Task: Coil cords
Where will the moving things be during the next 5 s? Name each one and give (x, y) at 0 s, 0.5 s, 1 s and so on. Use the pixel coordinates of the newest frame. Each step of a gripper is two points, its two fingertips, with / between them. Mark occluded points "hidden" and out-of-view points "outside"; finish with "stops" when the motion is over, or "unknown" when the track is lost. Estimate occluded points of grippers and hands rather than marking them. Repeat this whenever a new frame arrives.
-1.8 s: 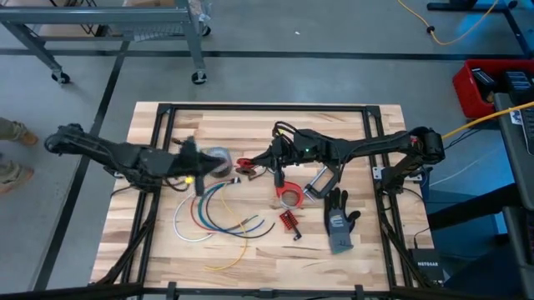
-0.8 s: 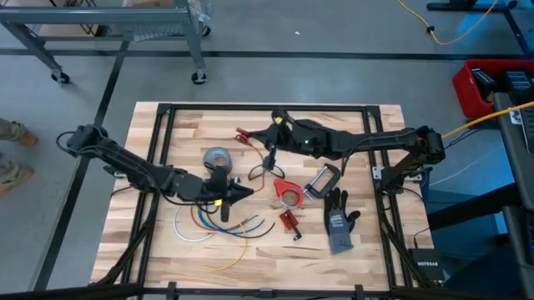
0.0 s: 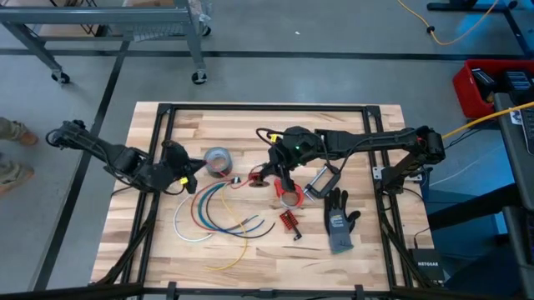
black wire spool: (258, 179) (262, 176) (266, 172) (270, 169) (245, 159) (253, 145) (270, 141) (279, 148) (279, 152) (279, 157) (265, 166)
thin red wire: (234, 179) (238, 177) (242, 175) (245, 173) (247, 175) (252, 174) (254, 168) (253, 166) (257, 172) (261, 179) (260, 183)
robot's left gripper: (206, 162)/(206, 162) (216, 186)/(216, 187) (250, 196)/(250, 196) (222, 162)/(222, 162) (211, 173)/(211, 173) (236, 185)/(236, 185) (224, 167)/(224, 167) (197, 146)/(197, 146) (190, 146)/(190, 146) (204, 158)/(204, 165) (225, 173)/(226, 180)
robot's right gripper: (261, 175)/(261, 174) (248, 146)/(248, 146) (261, 141)/(261, 140) (274, 168)/(274, 167) (251, 161)/(251, 161) (256, 127)/(256, 126) (273, 140)/(273, 139) (286, 146)/(286, 146) (289, 147)/(289, 147) (287, 151)/(287, 151) (259, 166)/(259, 166)

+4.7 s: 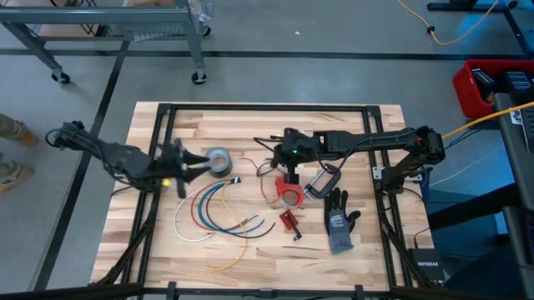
black wire spool: (279, 158) (256, 172) (251, 177) (249, 175) (246, 173) (244, 174) (245, 177) (245, 179) (246, 181) (246, 180) (246, 171)
robot's left gripper: (211, 161)/(213, 168) (236, 173)/(237, 180) (243, 170)/(244, 174) (244, 172)/(244, 173) (240, 169)/(240, 169) (237, 174)/(237, 174) (238, 174)/(238, 174) (240, 177)/(240, 177) (240, 178)/(240, 178) (240, 178)/(240, 178) (238, 165)/(239, 171)
robot's right gripper: (274, 160)/(274, 160) (256, 169)/(256, 168) (255, 171)/(255, 171) (253, 170)/(253, 169) (253, 170)/(252, 161) (253, 171)/(252, 161) (254, 172)/(252, 164) (254, 173)/(252, 165) (255, 176)/(252, 168) (254, 173)/(254, 172) (255, 171)/(255, 171)

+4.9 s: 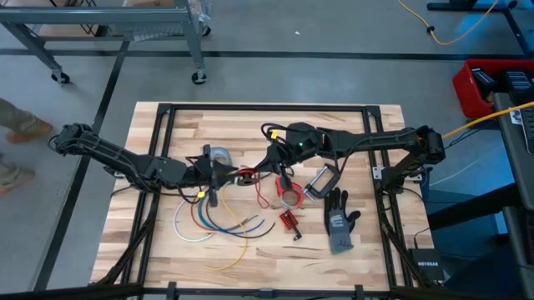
black wire spool: (245, 177) (249, 150) (243, 143) (241, 144) (240, 143) (239, 142) (240, 139) (248, 141) (252, 143) (247, 131) (250, 132)
thin red wire: (259, 188) (262, 177) (261, 172) (261, 171) (260, 170) (258, 170) (255, 170) (258, 169) (244, 166) (247, 171) (256, 170)
robot's left gripper: (239, 169)/(240, 173) (234, 164)/(236, 171) (245, 170)/(248, 175) (252, 167)/(256, 174) (253, 162)/(257, 168) (254, 160)/(257, 166) (255, 165)/(256, 166) (256, 166)/(256, 166) (235, 154)/(235, 154) (238, 176)/(238, 176) (251, 176)/(251, 176)
robot's right gripper: (254, 172)/(254, 172) (258, 146)/(258, 146) (253, 138)/(253, 138) (252, 141)/(252, 141) (250, 139)/(250, 139) (250, 139)/(250, 139) (251, 136)/(251, 136) (258, 139)/(258, 139) (261, 141)/(261, 141) (254, 128)/(254, 128) (260, 130)/(260, 130)

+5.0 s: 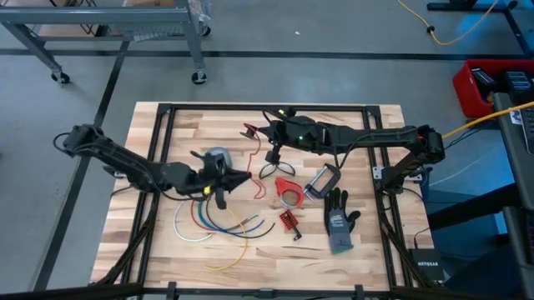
black wire spool: (250, 132) (259, 139) (253, 144) (255, 158) (270, 149) (274, 158) (279, 168) (282, 175) (281, 173) (280, 171) (278, 161)
thin red wire: (256, 170) (238, 164) (229, 166) (228, 168) (233, 171) (242, 181) (251, 192) (258, 200) stops
robot's left gripper: (251, 176)/(251, 176) (226, 160)/(226, 160) (220, 175)/(220, 175) (229, 181)/(229, 181) (241, 181)/(242, 183) (240, 178)/(243, 185) (243, 173)/(245, 178) (256, 178)/(257, 182) (263, 175)/(264, 179) (265, 181)/(265, 185) (264, 183)/(265, 187)
robot's right gripper: (260, 130)/(260, 130) (271, 140)/(271, 140) (261, 142)/(261, 142) (264, 154)/(264, 154) (281, 144)/(281, 144) (304, 150)/(304, 150) (294, 164)/(294, 164) (290, 173)/(290, 173) (289, 174)/(289, 174) (287, 166)/(287, 166) (286, 157)/(286, 157)

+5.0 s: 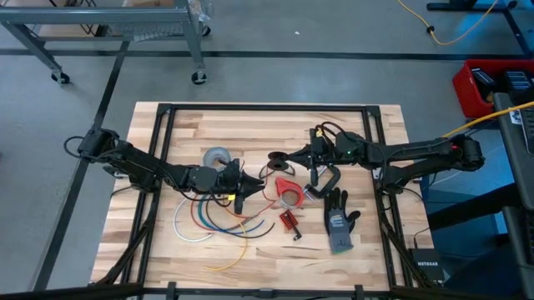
black wire spool: (278, 161) (277, 153) (290, 125) (312, 123) (342, 146) (321, 147) (282, 142) (279, 143) (270, 148) (270, 148) (270, 144)
thin red wire: (261, 199) (259, 194) (266, 177) (280, 170) (303, 191) (302, 199) (291, 192) (290, 193) stops
robot's left gripper: (264, 183)/(265, 187) (264, 183)/(265, 186) (265, 179)/(265, 183) (264, 174)/(265, 179) (264, 174)/(265, 179) (264, 175)/(265, 180) (264, 173)/(265, 177) (265, 167)/(266, 171) (268, 171)/(269, 174) (267, 168)/(269, 175) (268, 166)/(271, 175)
robot's right gripper: (286, 157)/(286, 157) (286, 149)/(286, 149) (290, 133)/(290, 133) (315, 117)/(315, 117) (352, 154)/(352, 154) (329, 151)/(329, 151) (290, 142)/(290, 142) (286, 141)/(286, 141) (277, 145)/(277, 144) (277, 145)/(277, 145) (277, 141)/(277, 141)

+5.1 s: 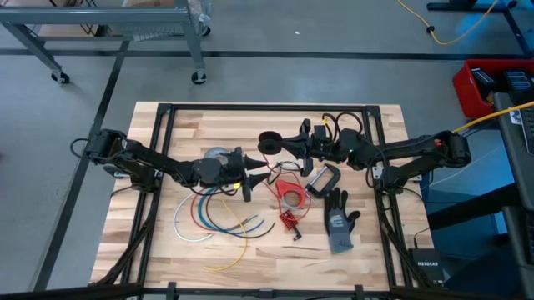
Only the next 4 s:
black wire spool: (270, 142) (270, 143) (271, 146) (275, 152) (274, 133) (273, 122) (271, 121) (272, 130) (271, 142)
robot's left gripper: (268, 165)/(271, 174) (276, 164)/(279, 173) (277, 172)/(277, 173) (267, 171)/(267, 171) (267, 168)/(267, 168) (277, 166)/(277, 166) (284, 171)/(284, 171) (282, 174)/(282, 174) (279, 169)/(279, 169)
robot's right gripper: (277, 141)/(277, 141) (278, 141)/(278, 141) (278, 141)/(278, 141) (283, 148)/(283, 148) (281, 134)/(281, 134) (283, 122)/(283, 122) (282, 118)/(282, 118) (280, 128)/(280, 128) (279, 139)/(279, 139)

